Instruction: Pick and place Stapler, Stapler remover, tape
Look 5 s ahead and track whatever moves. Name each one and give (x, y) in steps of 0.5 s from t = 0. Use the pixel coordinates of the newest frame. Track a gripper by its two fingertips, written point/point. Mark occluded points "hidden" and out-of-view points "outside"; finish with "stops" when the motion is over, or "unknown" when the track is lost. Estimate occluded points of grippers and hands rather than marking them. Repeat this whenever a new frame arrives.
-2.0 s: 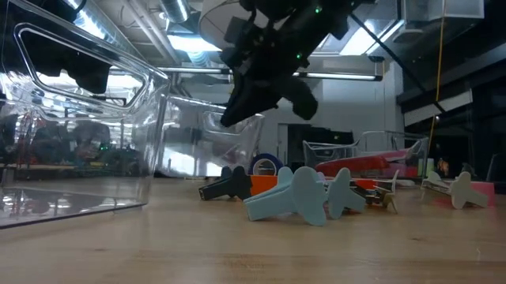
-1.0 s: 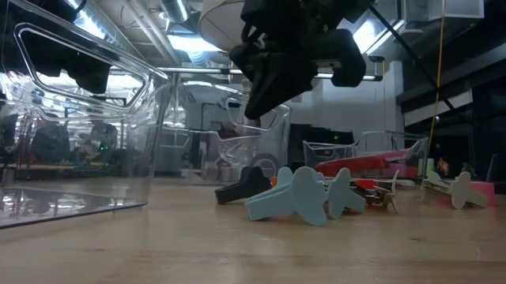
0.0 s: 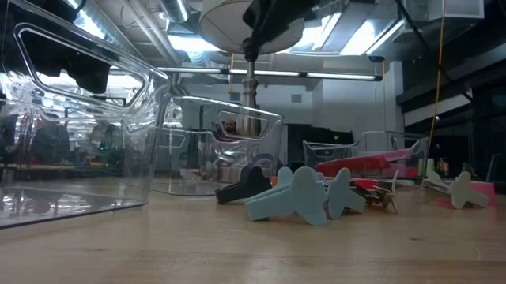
blue tape roll: (264, 169) (264, 169) (264, 169) (264, 169) (264, 169) (264, 169) (264, 169) (264, 169) (269, 153) (277, 127) (285, 101)
robot's right gripper: (265, 36)/(254, 46) (322, 62)/(315, 70) (314, 99)/(314, 100) (307, 118)/(307, 117) (296, 100)/(298, 100) (284, 139)/(286, 139) (272, 147)/(281, 148) (266, 165)/(275, 164) (273, 164)/(276, 164) (290, 131)/(293, 131) (293, 92)/(297, 93)

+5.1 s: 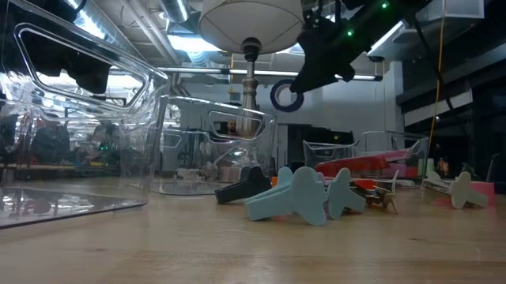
blue tape roll: (287, 95) (266, 65) (234, 53) (196, 77) (189, 121) (186, 136) (186, 147) (191, 165) (195, 178) stops
robot's right gripper: (292, 90)/(296, 91) (271, 57)/(276, 61) (242, 42)/(246, 46) (194, 71)/(199, 73) (198, 117)/(203, 117) (192, 133)/(196, 133) (190, 133)/(199, 133) (183, 101)/(193, 105) (216, 67)/(222, 76) (294, 43)/(294, 54) (329, 34)/(324, 47)

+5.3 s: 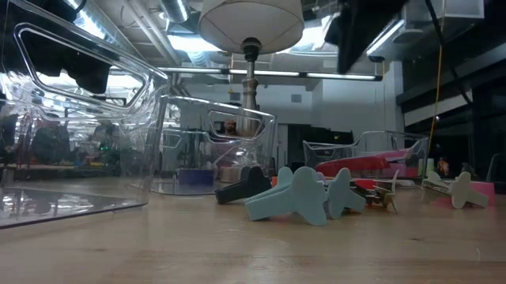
red tape roll: (356, 189) (356, 189) (356, 189) (352, 181) (332, 138) (313, 95) (280, 51) (221, 47) (210, 97) (209, 125) (202, 151)
robot's right gripper: (350, 67)/(342, 76) (363, 138)/(350, 142) (377, 186)/(354, 180) (360, 197)/(352, 194) (351, 184)/(348, 184) (335, 133)/(333, 134) (276, 35)/(274, 40) (204, 30)/(204, 33) (204, 105)/(205, 106) (201, 108)/(203, 111) (206, 115)/(210, 117)

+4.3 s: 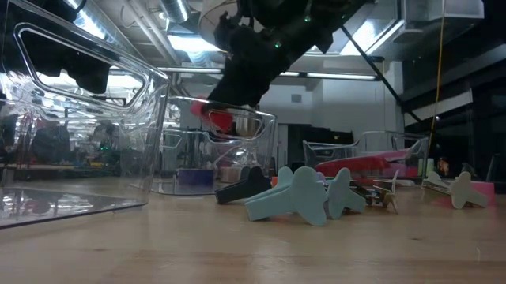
red tape roll: (211, 114) (205, 140) (198, 166) (195, 181) stops
robot's right gripper: (203, 110)/(204, 112) (202, 109)/(204, 113) (205, 114)/(211, 118) (204, 86)/(207, 96) (269, 59)/(260, 81) (328, 86)/(318, 103) (349, 165)/(340, 164) (322, 186)/(316, 179) (321, 184)/(315, 176) (322, 178)/(316, 170) (318, 195)/(315, 186)

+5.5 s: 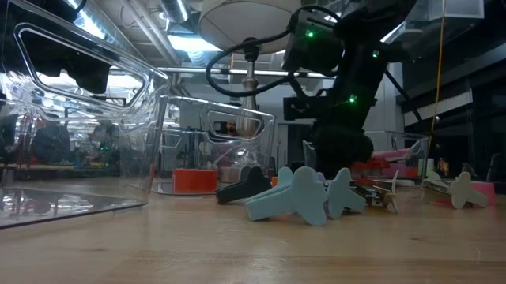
green tape roll: hidden (345, 137) (293, 76) (264, 41) (233, 42) (223, 69) (219, 100) (206, 136) (177, 163) (172, 166) (172, 166)
robot's right gripper: (316, 193)/(316, 188) (342, 143)/(341, 142) (283, 73)/(284, 75) (254, 33)/(256, 36) (225, 27)/(226, 30) (192, 77)/(194, 80) (204, 118)/(206, 120) (202, 116)/(207, 121) (198, 109)/(205, 117) (196, 52)/(198, 65) outside

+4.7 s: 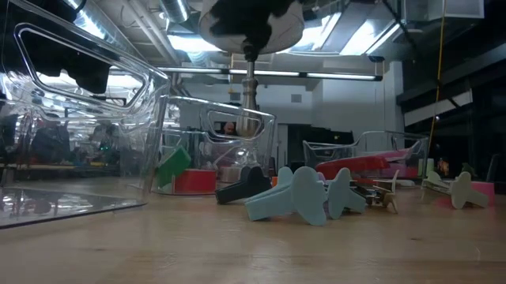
pink tape roll: (473, 193) (473, 193) (473, 193) (473, 193) (474, 193) (480, 193) (486, 193) (423, 144) (315, 61) (261, 25) (217, 59)
robot's right gripper: (212, 16)/(212, 33) outside (354, 67)/(346, 81) (458, 122)/(445, 123) (491, 170)/(470, 165) (494, 196)/(469, 189) (492, 201)/(487, 199) (443, 169)/(440, 169) (310, 65)/(310, 67) (255, 13)/(256, 16) (207, 53)/(208, 55)

